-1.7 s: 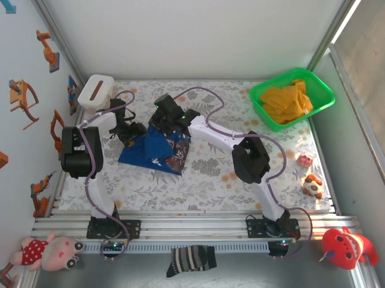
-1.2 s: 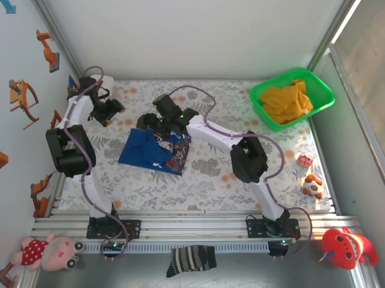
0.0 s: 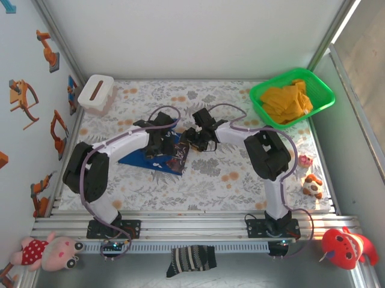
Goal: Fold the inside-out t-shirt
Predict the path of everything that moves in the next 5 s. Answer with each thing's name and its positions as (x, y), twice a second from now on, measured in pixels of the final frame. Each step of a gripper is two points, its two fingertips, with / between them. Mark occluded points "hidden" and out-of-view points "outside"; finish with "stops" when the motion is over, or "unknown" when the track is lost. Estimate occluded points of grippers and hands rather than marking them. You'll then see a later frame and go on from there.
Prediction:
blue panda t-shirt: (158, 149) (165, 151) (172, 152) (174, 153) (176, 154) (177, 154) (176, 154) (176, 153) (177, 153) stops
robot's left gripper: (154, 155)/(170, 153) (146, 150)/(146, 150) (122, 159)/(134, 150) (134, 160)/(149, 153) (138, 165)/(154, 162) (138, 149)/(138, 149) (120, 147)/(135, 139) (145, 161)/(159, 154) (156, 145)/(170, 139) (148, 126)/(162, 120) (145, 128)/(158, 122)
robot's right gripper: (181, 142)/(190, 148) (189, 146)/(189, 146) (203, 155)/(203, 155) (202, 150)/(214, 154) (185, 134)/(195, 137) (171, 114)/(171, 115) (173, 119)/(179, 122) (191, 149)/(191, 149) (196, 163)/(196, 163) (194, 156)/(194, 156) (189, 124)/(196, 124)

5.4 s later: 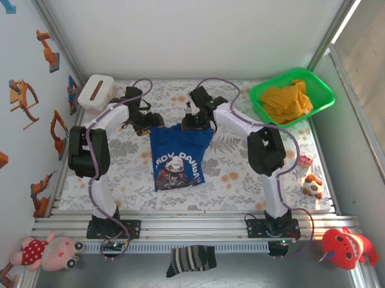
robot's left gripper: (150, 132)/(162, 127) (155, 134)/(164, 131) (161, 128)/(161, 128) (156, 123)/(165, 118) (146, 129)/(154, 124) (150, 130)/(158, 126) (154, 128)/(160, 124) (154, 124)/(154, 124) (146, 122)/(146, 122) (132, 127)/(142, 119) (148, 142)/(159, 136)
robot's right gripper: (185, 129)/(192, 128) (185, 129)/(186, 129) (198, 115)/(198, 115) (195, 117)/(202, 119) (202, 128)/(202, 128) (181, 156)/(181, 156) (183, 161)/(183, 161) (185, 162)/(185, 162) (185, 161)/(185, 161) (179, 145)/(184, 147) (196, 166)/(203, 167)

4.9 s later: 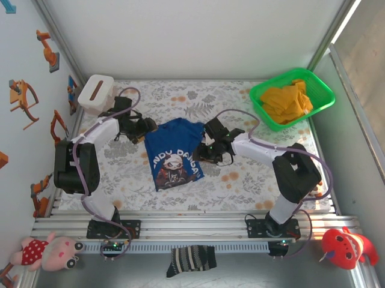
blue panda t-shirt: (174, 152) (176, 154) (176, 155) (176, 155) (176, 154) (178, 153) (178, 154) (178, 155) (178, 155) (178, 150) (179, 121)
robot's left gripper: (144, 137)/(155, 130) (150, 149)/(160, 144) (151, 143)/(163, 138) (172, 171)/(186, 169) (177, 180)/(190, 179) (180, 180)/(189, 180) (162, 145)/(176, 140) (144, 142)/(157, 134) (152, 141)/(159, 137) (156, 139)/(157, 139) (155, 107)/(155, 107)
robot's right gripper: (194, 159)/(202, 161) (194, 181)/(195, 181) (210, 133)/(216, 135) (206, 136)/(211, 138) (204, 134)/(204, 134) (210, 122)/(211, 122) (211, 115)/(221, 120) (205, 128)/(216, 133) (189, 133)/(197, 136) (194, 135)/(194, 135) (197, 111)/(197, 111)

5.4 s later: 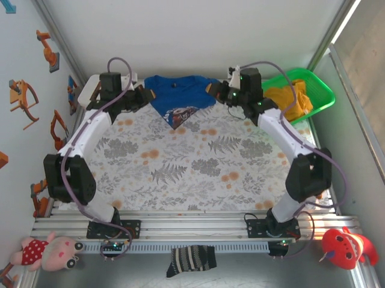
blue panda t-shirt: (180, 96) (184, 147) (179, 134) (179, 139) (180, 140) (185, 144) (184, 144) (183, 144) (179, 141) (164, 138) (149, 134)
robot's left gripper: (154, 96)/(154, 96) (161, 140)/(161, 140) (156, 126)/(156, 126) (153, 134)/(158, 131) (165, 125)/(173, 121) (164, 152)/(173, 148) (150, 146)/(163, 138) (164, 153)/(171, 148) (148, 146)/(149, 146) (101, 140)/(118, 131) (94, 134)/(115, 127)
robot's right gripper: (207, 90)/(207, 90) (204, 143)/(204, 143) (199, 119)/(199, 119) (203, 128)/(208, 130) (194, 123)/(198, 125) (196, 145)/(199, 147) (198, 123)/(205, 127) (208, 131)/(214, 133) (215, 130)/(221, 133) (224, 130)/(240, 136) (260, 132)/(283, 137)

